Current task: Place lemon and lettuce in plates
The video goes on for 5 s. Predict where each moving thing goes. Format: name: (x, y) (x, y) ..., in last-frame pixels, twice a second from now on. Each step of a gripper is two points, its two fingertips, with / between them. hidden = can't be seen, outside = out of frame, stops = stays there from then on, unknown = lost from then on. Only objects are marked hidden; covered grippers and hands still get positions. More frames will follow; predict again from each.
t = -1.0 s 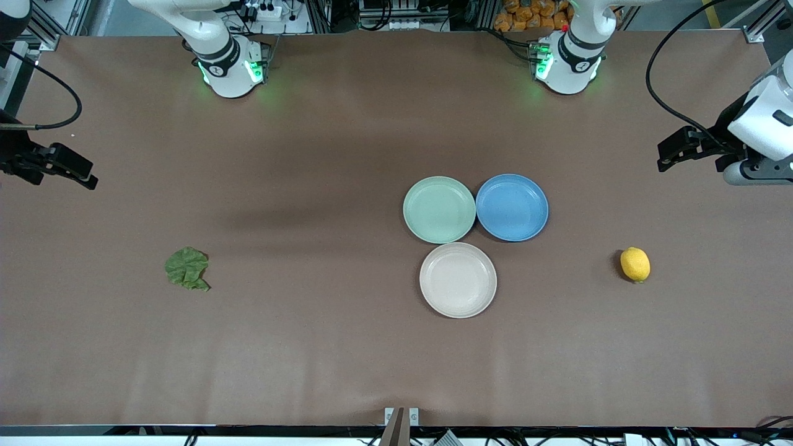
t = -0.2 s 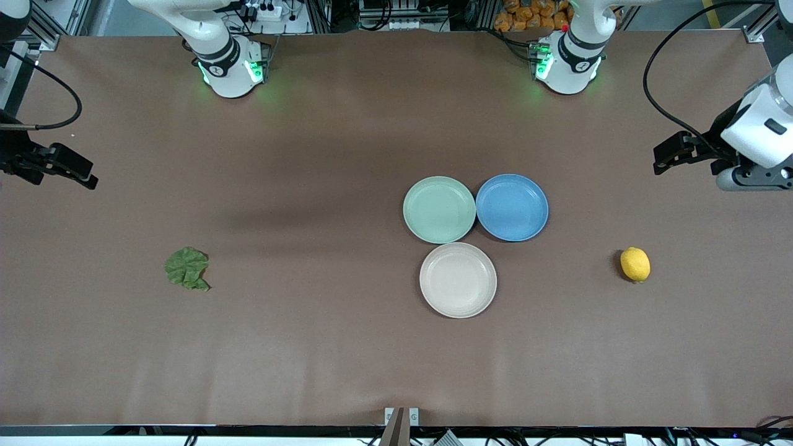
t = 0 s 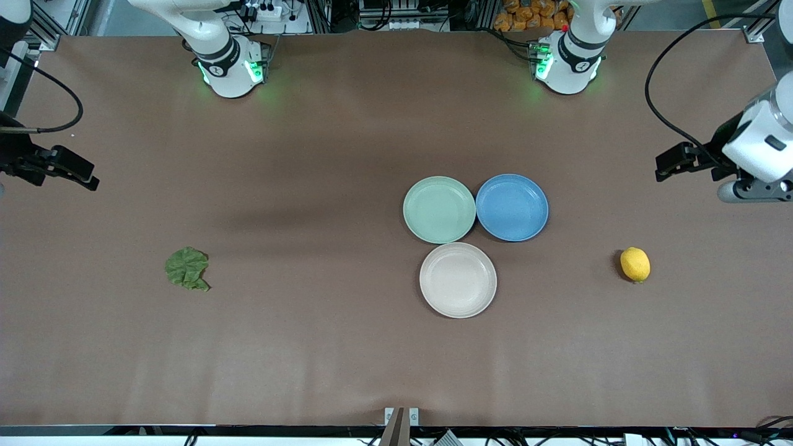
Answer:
green lettuce leaf: (187, 268) (187, 268) (187, 268) (187, 268) (187, 268) (190, 269) (205, 269) (260, 263) (328, 249) (405, 219) (439, 210)
yellow lemon: (634, 264) (634, 264) (634, 264) (634, 264) (634, 264) (634, 264) (633, 264) (632, 263) (632, 263) (638, 269) (615, 281)
robot's left gripper: (659, 178)/(710, 177) (664, 206)/(714, 202) (663, 245)/(705, 240) (629, 251)/(665, 246) (625, 254)/(661, 251) (618, 265)/(653, 263) (614, 270)/(648, 268) (614, 275)/(643, 274) (617, 276)/(638, 275) (625, 283)/(648, 282) (604, 297)/(628, 296)
robot's right gripper: (46, 182)/(95, 186) (68, 193)/(114, 198) (139, 252)/(175, 253) (152, 272)/(185, 273) (167, 276)/(198, 277) (184, 278)/(194, 278) (193, 278)/(194, 278) (238, 281)/(239, 281) (323, 255)/(324, 255) (398, 222)/(399, 223) (430, 205)/(438, 210)

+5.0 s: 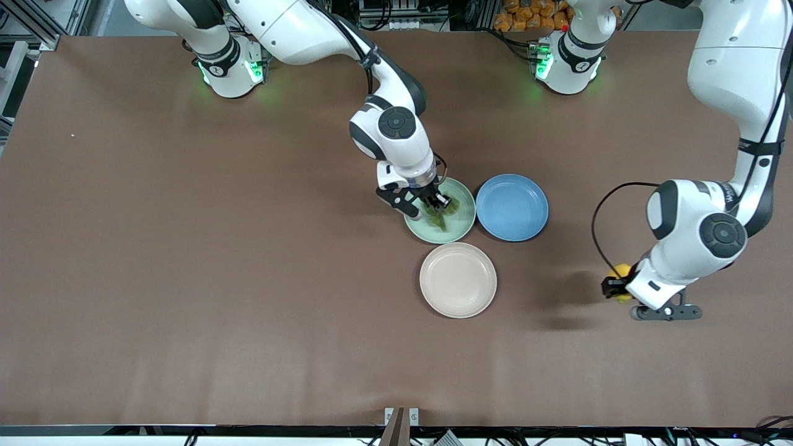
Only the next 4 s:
yellow lemon: (622, 281) (549, 277) (475, 275) (455, 282) stops
robot's left gripper: (609, 295)/(633, 295) (538, 293)/(560, 288) (463, 288)/(482, 280) (448, 296)/(476, 284) (497, 319)/(526, 304) (552, 308)/(583, 293) (591, 258)/(626, 249) (615, 219)/(652, 212) (639, 205)/(683, 200)
robot's right gripper: (429, 206)/(435, 210) (408, 209)/(435, 225) (332, 221)/(370, 233) (217, 225)/(260, 232) (123, 221)/(169, 223) (70, 211)/(117, 214) (29, 198)/(77, 198) (39, 180)/(88, 179) (39, 182)/(88, 179)

